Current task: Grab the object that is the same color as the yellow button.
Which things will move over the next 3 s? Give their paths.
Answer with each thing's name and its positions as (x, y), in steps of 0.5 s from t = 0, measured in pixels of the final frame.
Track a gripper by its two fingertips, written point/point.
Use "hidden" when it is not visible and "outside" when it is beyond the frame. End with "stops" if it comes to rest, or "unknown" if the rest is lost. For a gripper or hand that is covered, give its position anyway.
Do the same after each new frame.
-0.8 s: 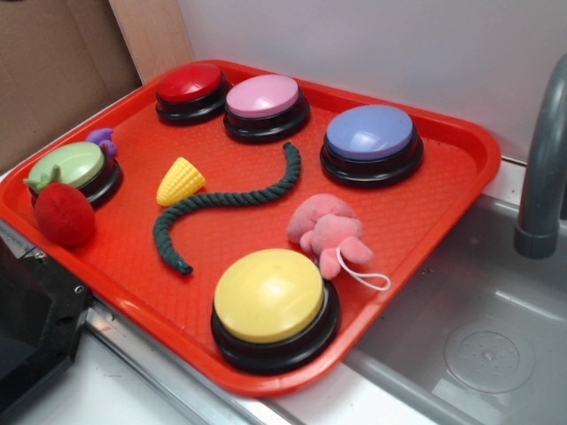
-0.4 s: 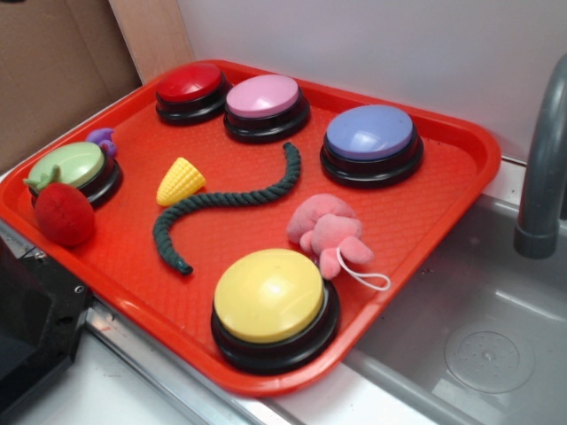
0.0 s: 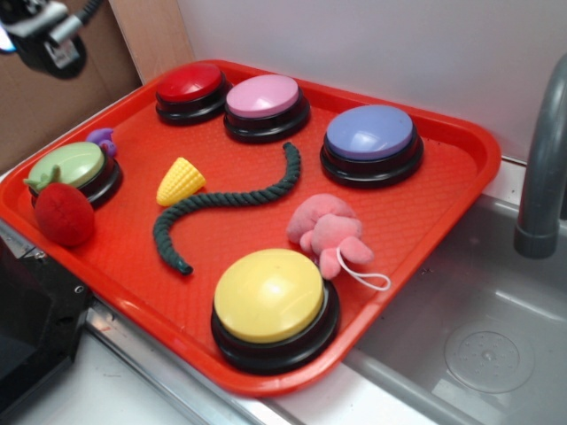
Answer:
yellow toy corn: (181, 182) (181, 182) (181, 182) (181, 183) (183, 184) (179, 178) (163, 126)
dark green rope: (225, 199) (225, 199) (225, 199) (228, 199) (228, 194) (229, 188) (229, 184)
robot's right gripper: (26, 48)/(72, 65) (100, 117)/(150, 132) (137, 157)/(187, 172) (161, 180)/(211, 196) (177, 176)/(224, 189) (185, 175)/(223, 185) (167, 128)/(206, 139)

